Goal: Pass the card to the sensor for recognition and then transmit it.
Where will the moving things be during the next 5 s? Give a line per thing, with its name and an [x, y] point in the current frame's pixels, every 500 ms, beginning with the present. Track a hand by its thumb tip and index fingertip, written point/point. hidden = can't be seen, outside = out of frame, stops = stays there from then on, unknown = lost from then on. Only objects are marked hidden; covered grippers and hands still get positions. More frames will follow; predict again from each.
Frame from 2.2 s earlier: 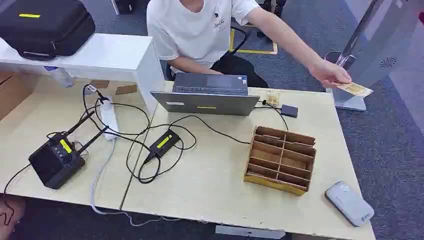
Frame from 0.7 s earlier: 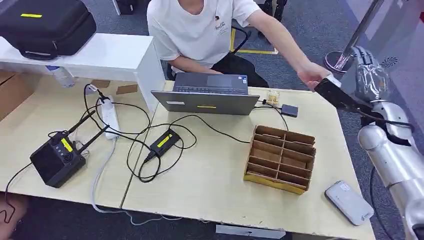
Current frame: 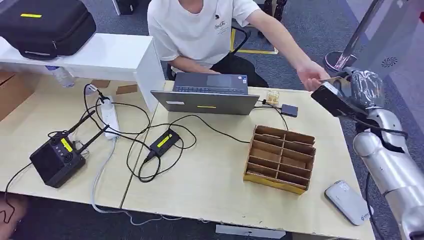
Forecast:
yellow printed card: [333, 79] [339, 84] [354, 101] [348, 142] [341, 184] [347, 197] [356, 202] [364, 208] [368, 203] [360, 202] [350, 176]
robot hand: [337, 82]/[344, 70] [343, 84]/[345, 72] [357, 102]/[360, 91] [350, 143]/[351, 134] [342, 185]/[342, 176] [348, 197]/[348, 189] [356, 203]/[357, 195] [365, 208]/[366, 200] [370, 202]/[376, 196] [361, 201]/[365, 194] [349, 175]/[352, 167]
human hand on the right: [327, 79]/[320, 84] [252, 52]/[246, 56] [226, 65]/[223, 72] [221, 67]/[219, 72] [217, 69]/[215, 73] [217, 69]/[216, 74] [218, 69]/[218, 74] [219, 70]/[220, 75] [219, 70]/[220, 75] [237, 61]/[242, 68] [259, 63]/[267, 68]
human hand on the left: [217, 73]/[224, 76] [219, 72]/[225, 75] [223, 64]/[226, 70] [218, 66]/[221, 71] [214, 67]/[216, 73] [214, 67]/[216, 73] [215, 67]/[218, 73] [216, 67]/[219, 74] [216, 67]/[219, 74] [218, 70]/[229, 72] [219, 71]/[232, 71]

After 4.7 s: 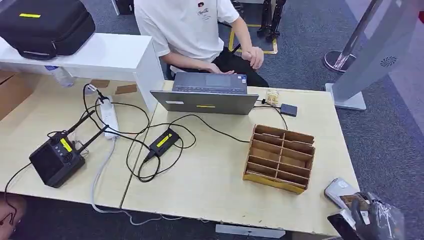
yellow printed card: [356, 202] [346, 158] [336, 114] [320, 92] [304, 88] [297, 87] [284, 91] [273, 94] [270, 94] [268, 94] [266, 93]
robot hand: [356, 202]/[358, 194] [345, 158]/[348, 149] [335, 114]/[337, 104] [317, 94]/[319, 83] [303, 90]/[304, 80] [300, 94]/[302, 80] [303, 114]/[310, 83] [309, 139]/[323, 96] [325, 173]/[351, 133] [331, 194]/[365, 156] [308, 215]/[336, 177]
human hand on the right: [246, 57]/[252, 65] [267, 68]/[276, 70] [288, 78]/[300, 75] [294, 87]/[305, 82] [291, 91]/[299, 87] [287, 90]/[295, 87] [280, 88]/[287, 88] [271, 89]/[280, 92] [263, 95]/[275, 100] [260, 95]/[271, 99] [258, 95]/[268, 98]

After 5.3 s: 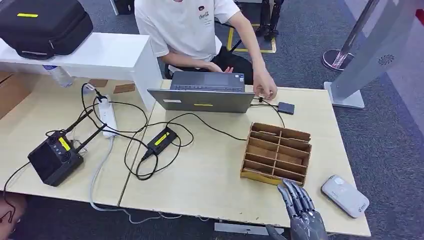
robot hand: [268, 227]/[279, 187] [253, 232]/[261, 191] [248, 231]/[254, 191] [261, 212]/[269, 173] [273, 192]/[283, 156] [278, 194]/[288, 158] [286, 197]/[296, 162] [289, 196]/[299, 160] [289, 193]/[300, 158] [291, 190]/[299, 163] [294, 187]/[298, 171]

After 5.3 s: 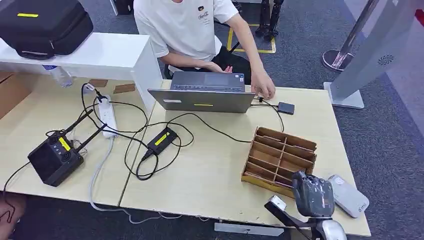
robot hand: [295, 185]/[297, 176] [296, 183]/[297, 174] [299, 180]/[299, 171] [298, 182]/[302, 168] [283, 196]/[303, 162] [279, 198]/[298, 163] [274, 199]/[290, 163] [277, 200]/[290, 164] [282, 200]/[295, 166] stops

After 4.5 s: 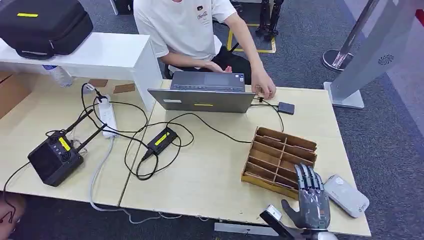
yellow printed card: [288, 188] [288, 188] [288, 186] [288, 185] [288, 185] [288, 185] [290, 182] [291, 178] [296, 174] [299, 165] [296, 165]
robot hand: [284, 201]/[296, 166] [283, 198]/[297, 163] [289, 191]/[292, 177] [292, 189]/[292, 181] [292, 188]/[292, 181] [293, 188]/[293, 180] [295, 184]/[295, 177] [298, 178]/[298, 172] [302, 173]/[302, 166] [309, 154]/[308, 147] [322, 105]/[320, 99]
human hand on the right: [254, 93]/[268, 97] [254, 93]/[268, 97] [254, 93]/[268, 97] [254, 93]/[268, 97] [254, 93]/[268, 97] [254, 93]/[267, 97] [254, 93]/[267, 97] [254, 93]/[267, 97] [255, 92]/[268, 96] [259, 89]/[272, 93] [268, 93]/[280, 97]

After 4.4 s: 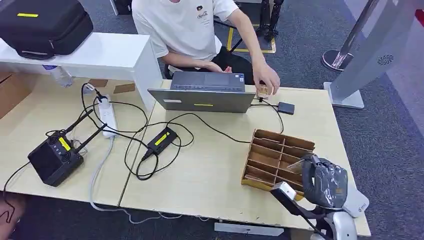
robot hand: [306, 163]/[306, 156] [319, 115]/[318, 109] [332, 67]/[330, 61] [341, 35]/[337, 31] [356, 62]/[355, 53] [365, 95]/[361, 88] [353, 131]/[348, 123] [340, 166]/[335, 158] [325, 197]/[320, 185] [296, 210]/[302, 184] [261, 220]/[269, 184]
human hand on the right: [258, 89]/[270, 93] [266, 92]/[278, 96] [274, 95]/[286, 99] [281, 96]/[294, 100] [284, 97]/[300, 100] stops

